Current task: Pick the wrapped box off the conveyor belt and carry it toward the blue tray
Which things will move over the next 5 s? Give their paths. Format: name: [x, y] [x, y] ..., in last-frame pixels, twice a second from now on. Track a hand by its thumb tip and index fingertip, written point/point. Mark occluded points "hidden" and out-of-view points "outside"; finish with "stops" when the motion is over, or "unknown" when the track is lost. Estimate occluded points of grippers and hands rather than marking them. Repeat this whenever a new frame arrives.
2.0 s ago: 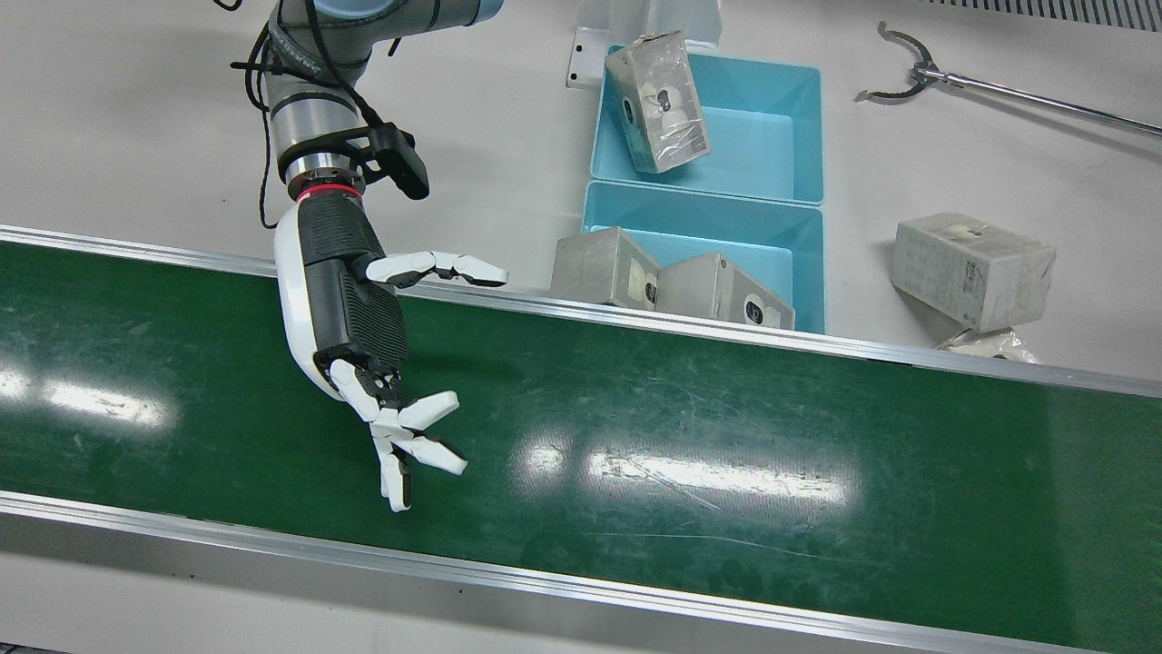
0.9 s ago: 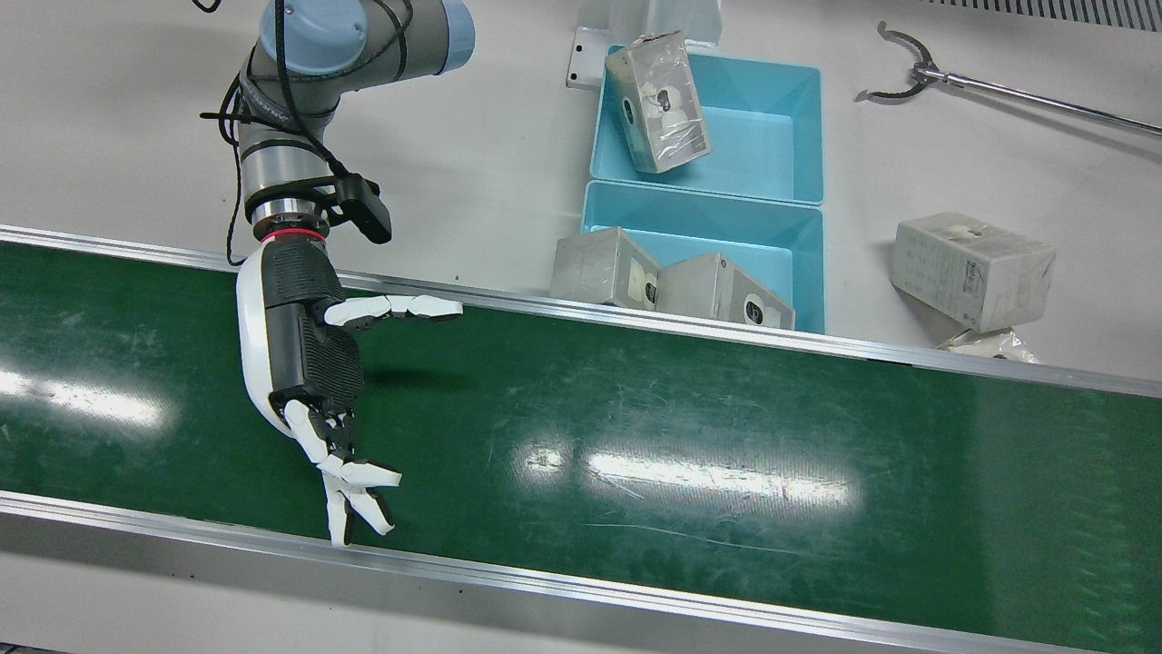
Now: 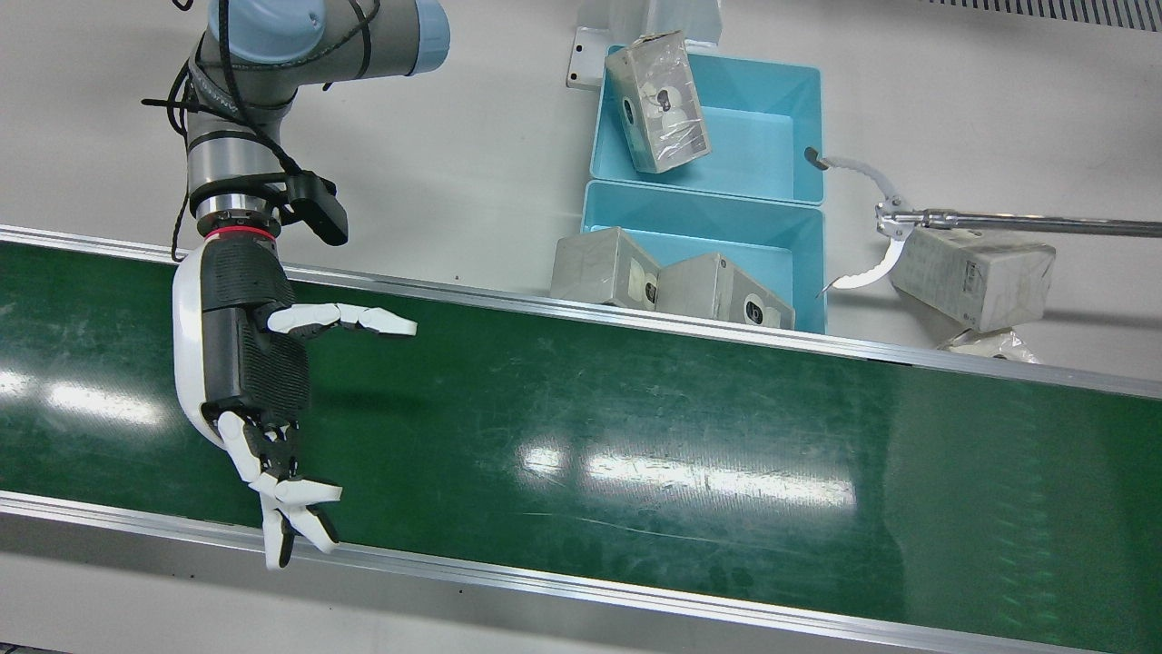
large plastic-wrapped box: hidden hidden hidden hidden hidden [1151, 525] [1141, 516] [1129, 507] [1100, 499] [1070, 492] [1036, 487]
small wrapped box with label: [657, 104] [657, 104] [657, 104] [657, 104] [657, 104] [657, 104] [657, 104] [657, 104] [658, 104] [672, 109] [708, 124]
metal reacher claw tool: [990, 222] [1041, 185] [1093, 148] [1111, 137] [983, 238] [902, 302] hidden hidden hidden [905, 119] [924, 96]
five-fingered robot hand: [416, 329]/[340, 494] [440, 318]/[370, 488] [463, 307]/[401, 481] [482, 298]/[426, 477] [479, 299]/[422, 480] [477, 300]/[419, 482] [476, 301]/[417, 483] [477, 301]/[418, 483] [484, 300]/[429, 484] [489, 302]/[438, 485] [490, 308]/[443, 486]

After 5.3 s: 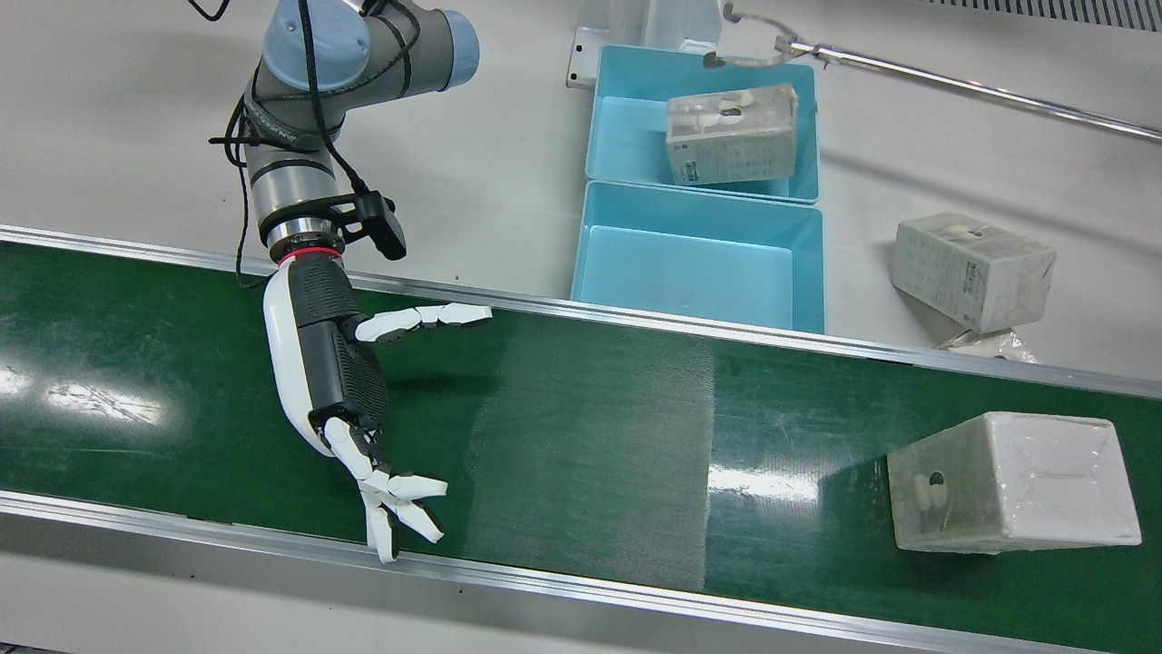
large plastic-wrapped box: [1013, 483] [964, 476] [914, 469] [864, 462] [814, 455] [763, 448] [721, 442] [673, 435] [611, 427] [558, 420] [512, 414]
small wrapped box with label: [732, 134] [710, 131] [688, 128] [670, 126] [667, 128] [665, 130] [665, 130] [671, 116] [689, 79] [782, 122] [938, 232]
metal reacher claw tool: [937, 80] [943, 88] [950, 97] [951, 105] [929, 112] [907, 120] [903, 119] [908, 109] [921, 88] [938, 82] [960, 88]
five-fingered robot hand: [490, 312]/[447, 487] [479, 314]/[429, 493] [467, 316]/[412, 500] [458, 318]/[398, 505] [459, 321]/[401, 507] [461, 324]/[404, 508] [463, 324]/[408, 507] [465, 323]/[411, 505] stops

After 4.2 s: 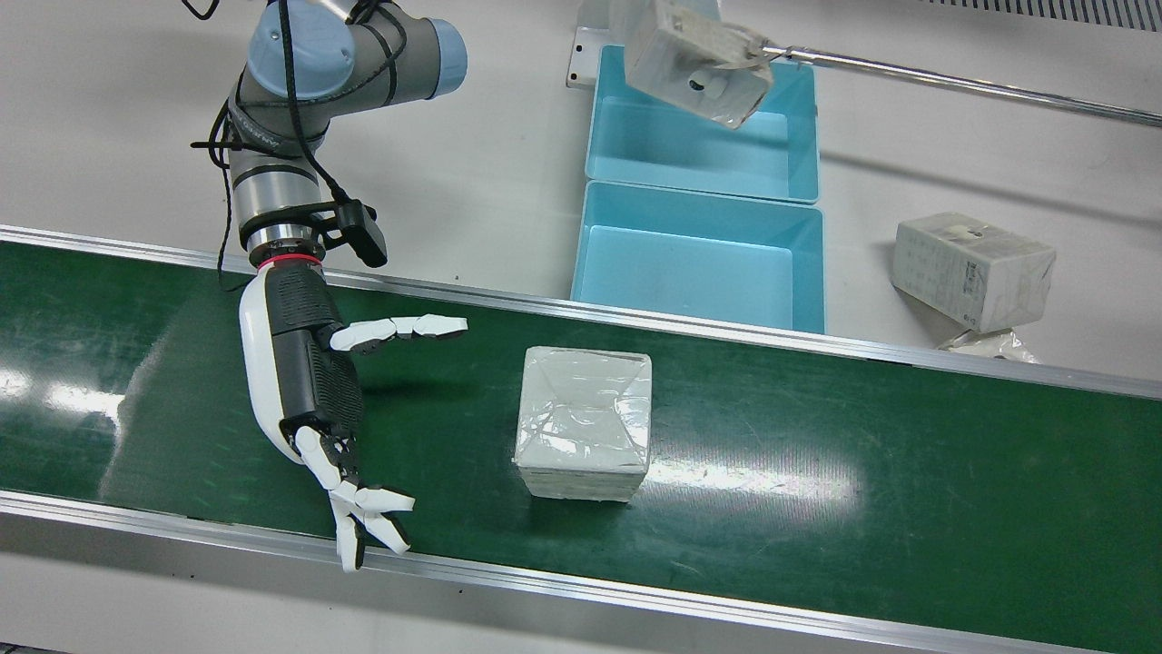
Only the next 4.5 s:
large plastic-wrapped box: [583, 423] [537, 417] [491, 412] [465, 399] [524, 354] [582, 310] [643, 263] [709, 201] [775, 139] [797, 191]
small wrapped box with label: [697, 62] [852, 172] [1008, 282] [1135, 372] stops
metal reacher claw tool: [926, 78] [948, 85] [970, 91] [987, 96] stops
five-fingered robot hand: [467, 323]/[414, 503] [469, 327]/[417, 504] [470, 330]/[419, 504] [480, 327]/[431, 494] [525, 298]/[484, 435] [570, 269]/[537, 376] [618, 237]/[592, 317] [680, 185]/[661, 259] [742, 133]/[729, 200] [740, 114]/[771, 180]

